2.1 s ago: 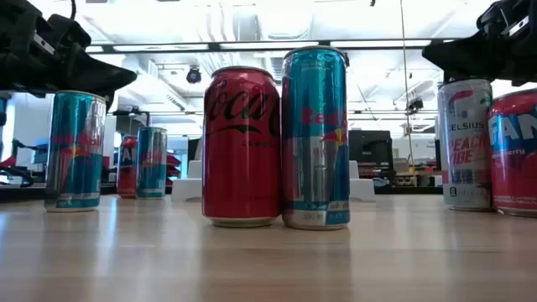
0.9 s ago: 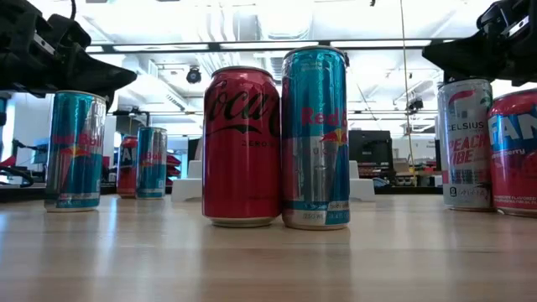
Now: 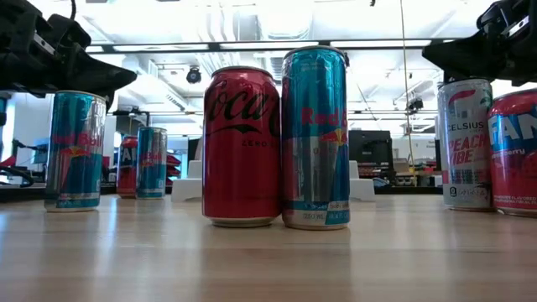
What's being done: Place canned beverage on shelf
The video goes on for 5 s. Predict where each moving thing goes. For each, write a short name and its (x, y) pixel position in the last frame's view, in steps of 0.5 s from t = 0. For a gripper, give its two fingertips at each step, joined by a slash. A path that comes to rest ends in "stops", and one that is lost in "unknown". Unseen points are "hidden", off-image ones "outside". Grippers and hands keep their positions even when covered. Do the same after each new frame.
robot's left gripper: (135, 80)/(135, 80) (135, 80)/(135, 80) (138, 81)/(138, 81) (138, 53)/(138, 53) (144, 62)/(144, 61) (153, 58)/(154, 45) (160, 46)/(164, 36) (165, 59)/(169, 51) (169, 68)/(173, 60) (169, 70)/(174, 63) (167, 84)/(172, 77)
robot's right gripper: (415, 67)/(415, 67) (416, 45)/(415, 45) (415, 39)/(415, 39) (405, 67)/(405, 67) (403, 75)/(403, 79) (403, 64)/(408, 92) (414, 47)/(425, 70) (435, 48)/(450, 73) (459, 83)/(481, 96) (452, 96)/(470, 104) (446, 94)/(462, 101)

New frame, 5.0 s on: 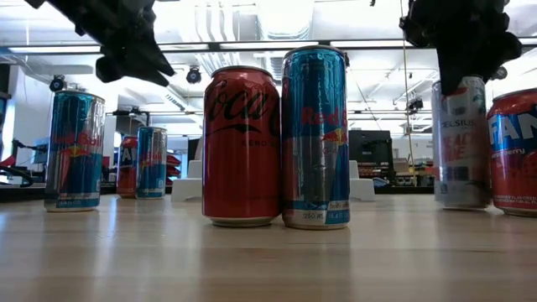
white Celsius can: (461, 143) (429, 113) (379, 95) (334, 107) hidden hidden hidden hidden hidden hidden hidden
robot's left gripper: (167, 85)/(172, 77) (177, 68)/(182, 59) (204, 25)/(207, 15) (189, 40)/(193, 31) (169, 72)/(175, 62) (167, 75)/(173, 67) (166, 77)/(172, 68) (160, 81)/(166, 73) (158, 85)/(164, 77) (159, 94)/(165, 88) (163, 98)/(169, 92)
robot's right gripper: (444, 92)/(460, 100) (419, 65)/(433, 78) (373, 50)/(383, 62) (329, 65)/(336, 73) (321, 83)/(327, 86) (331, 97)/(337, 100) (329, 93)/(336, 96) (325, 82)/(333, 86) (320, 84)/(328, 87) stops

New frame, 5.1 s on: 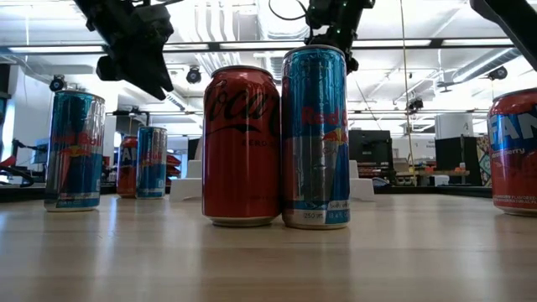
robot's left gripper: (163, 98)/(170, 92) (166, 96)/(173, 90) (168, 95)/(175, 89) (173, 83)/(182, 77) (167, 73)/(179, 60) (204, 62)/(212, 47) (228, 56)/(231, 38) (269, 19)/outside (289, 9)/outside outside outside
robot's right gripper: (319, 88)/(327, 90) (315, 88)/(326, 92) (311, 78)/(323, 82) (315, 57)/(328, 62) (331, 27)/(344, 39) (377, 0)/(384, 24) outside outside outside outside outside

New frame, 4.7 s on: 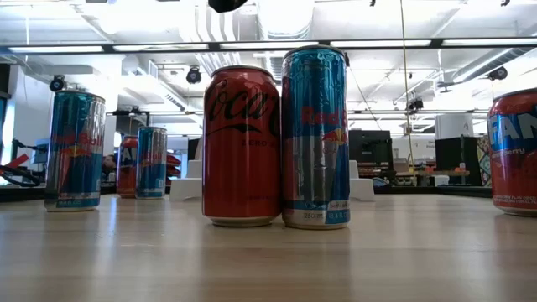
white Celsius can: hidden hidden hidden hidden (535, 17) (454, 11) (366, 9) (317, 17) (312, 13) (308, 10) (307, 8)
robot's left gripper: outside (293, 5)/outside (284, 15)/outside outside (249, 7)/outside (234, 16)/outside (206, 29)/(213, 10) (182, 35)/(186, 15) (170, 35)/(171, 18) (184, 46)/(190, 30) (198, 53)/(206, 37)
robot's right gripper: outside outside outside outside outside outside outside outside/(323, 8) (299, 10)/(309, 30) outside/(312, 19) outside

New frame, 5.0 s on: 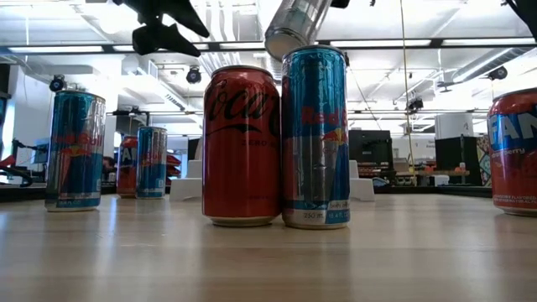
white Celsius can: (304, 7) (357, 33) (392, 60) (355, 93) (333, 115) (332, 119) (332, 123) (331, 124) (331, 124) hidden hidden
robot's left gripper: (198, 54)/(206, 38) (197, 52)/(206, 35) (208, 52)/(218, 33) (211, 54)/(221, 35) (211, 54)/(221, 36) (209, 56)/(219, 38) (209, 56)/(219, 38) (209, 56)/(219, 38) (210, 58)/(219, 40) (212, 65)/(221, 49) (213, 63)/(222, 47)
robot's right gripper: outside outside/(380, 8) (392, 14)/(381, 40) (352, 74)/(352, 83) (332, 82)/(333, 88) (332, 90)/(334, 95) (334, 93)/(336, 99) (336, 95)/(337, 100) (333, 96)/(335, 101) (329, 87)/(333, 92) (332, 50)/(344, 57)

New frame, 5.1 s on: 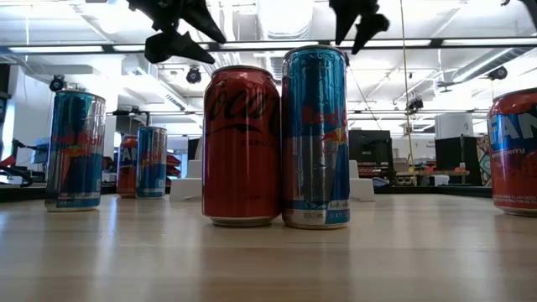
white Celsius can: hidden hidden hidden hidden hidden hidden hidden hidden (479, 38) (383, 82) (356, 106)
robot's left gripper: (213, 61)/(222, 44) (213, 50)/(221, 34) (232, 60)/(234, 40) (229, 70)/(236, 50) (248, 45)/(256, 22) (269, 36)/(280, 12) (263, 31)/(272, 8) (254, 42)/(264, 22) (237, 37)/(246, 17) (217, 50)/(225, 36) (211, 63)/(218, 53)
robot's right gripper: (336, 43)/(351, 52) (383, 36)/(404, 49) outside outside outside outside outside outside outside (375, 42)/(383, 55) (335, 73)/(343, 81)

